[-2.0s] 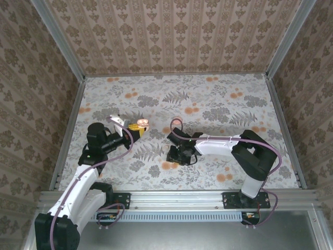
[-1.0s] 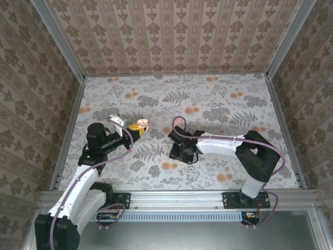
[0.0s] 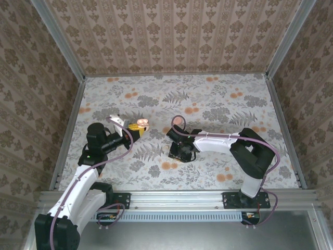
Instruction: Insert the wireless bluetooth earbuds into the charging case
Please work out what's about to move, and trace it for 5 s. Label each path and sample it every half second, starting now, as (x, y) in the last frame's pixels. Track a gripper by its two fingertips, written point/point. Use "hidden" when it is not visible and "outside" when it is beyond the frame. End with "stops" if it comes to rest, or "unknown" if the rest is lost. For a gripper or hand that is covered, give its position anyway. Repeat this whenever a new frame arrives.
pink earbud charging case: (143, 123) (143, 123) (144, 124) (145, 124) (146, 125) (151, 126) (154, 127) (152, 126) (152, 126) hidden hidden
robot's left gripper: (141, 127)/(142, 128) (141, 127)/(142, 128) (141, 127)/(142, 128) (141, 127)/(142, 128) (144, 129)/(145, 130) (150, 131)/(151, 132) (152, 131)/(153, 132) stops
robot's right gripper: (173, 156)/(178, 158) (173, 154)/(177, 156) (173, 154)/(177, 155) (174, 147)/(176, 147) (175, 130)/(178, 130) (166, 124)/(168, 123) (163, 123)/(165, 121) (159, 122)/(161, 120) (158, 122)/(160, 120) (157, 124)/(160, 121) (153, 125)/(157, 121)

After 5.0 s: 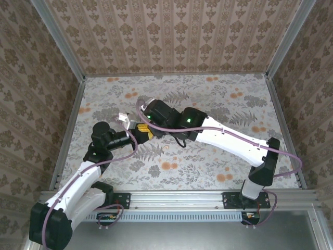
robot's right gripper: (153, 125)/(157, 121) (150, 126)/(156, 122) (164, 123)/(168, 121) (162, 126)/(165, 124) (161, 127)/(165, 125) (165, 124)/(168, 123) (165, 128)/(167, 127) (162, 124)/(167, 124) (159, 127)/(164, 128) (157, 127)/(162, 128) (158, 128)/(160, 128)

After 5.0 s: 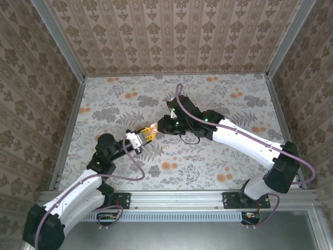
robot's right gripper: (158, 128)/(160, 128) (161, 128)/(162, 128) (164, 127)/(166, 127) (167, 125)/(168, 125) (168, 128)/(169, 127) (162, 130)/(163, 129) (160, 132)/(161, 131) stops

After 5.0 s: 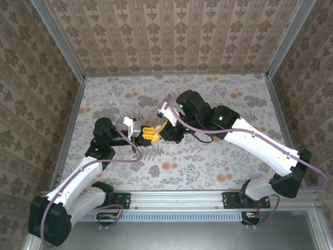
pink earbud charging case: (161, 130) (161, 129) (162, 130) (161, 129) (159, 128) (158, 128) (144, 128) (139, 129) stops
pink earbud: (159, 131) (158, 131) (160, 133) (158, 132) (157, 131) (156, 130) (143, 131) (138, 131) stops
robot's left gripper: (158, 134)/(158, 136) (158, 133)/(158, 135) (159, 134)/(160, 136) (159, 133)/(159, 135) (159, 133)/(159, 135) (157, 132)/(157, 134) (141, 131)/(142, 132) (137, 132)/(139, 134) stops
robot's right gripper: (159, 134)/(160, 132) (158, 135)/(163, 127) (163, 131)/(166, 128) (161, 135)/(163, 133) (165, 133)/(167, 131) (173, 133)/(178, 130) (169, 144)/(174, 143) (162, 147)/(170, 149) (162, 148)/(169, 151) (162, 146)/(168, 147) (163, 143)/(169, 143)

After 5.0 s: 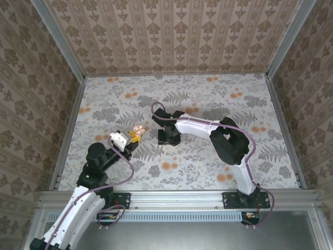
pink earbud charging case: (139, 130) (139, 131) (139, 131) (142, 132) (146, 131) (148, 126) stops
pink earbud: (137, 133) (138, 133) (138, 134) (140, 134) (144, 133) (146, 129) stops
pink earbud: (163, 147) (164, 147) (164, 147) hidden hidden (156, 122) (154, 122) stops
robot's left gripper: (137, 134)/(139, 135) (137, 135)/(139, 136) (138, 135)/(139, 136) (139, 136)/(140, 137) (144, 134)/(145, 136) (146, 129)/(147, 130) stops
robot's right gripper: (163, 143)/(169, 143) (165, 144)/(169, 144) (166, 145)/(168, 145) (169, 144)/(170, 144) (168, 130)/(169, 130) (161, 122)/(161, 122) (157, 122)/(157, 122) (155, 123)/(155, 122) stops

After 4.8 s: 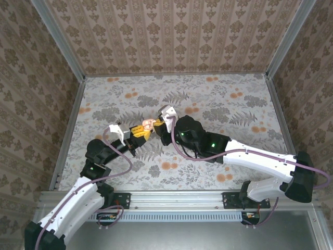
pink earbud charging case: (148, 124) (148, 125) (149, 126) (149, 128) (148, 128) (148, 128) (148, 128) (148, 128) (149, 127) (151, 127) (154, 128)
pink earbud: (152, 123) (152, 124) (152, 125) (152, 126) (152, 127) (152, 127) (152, 128) (152, 127) (153, 127) (155, 128) (158, 128)
robot's right gripper: (155, 124)/(156, 123) (154, 125)/(155, 125) (155, 126)/(155, 126) (157, 126)/(157, 126) (156, 126)/(156, 126) (157, 124)/(157, 124) (155, 127)/(156, 126) (152, 134)/(157, 131) (156, 131)/(164, 126) (166, 110)/(172, 108) (160, 119)/(164, 118)

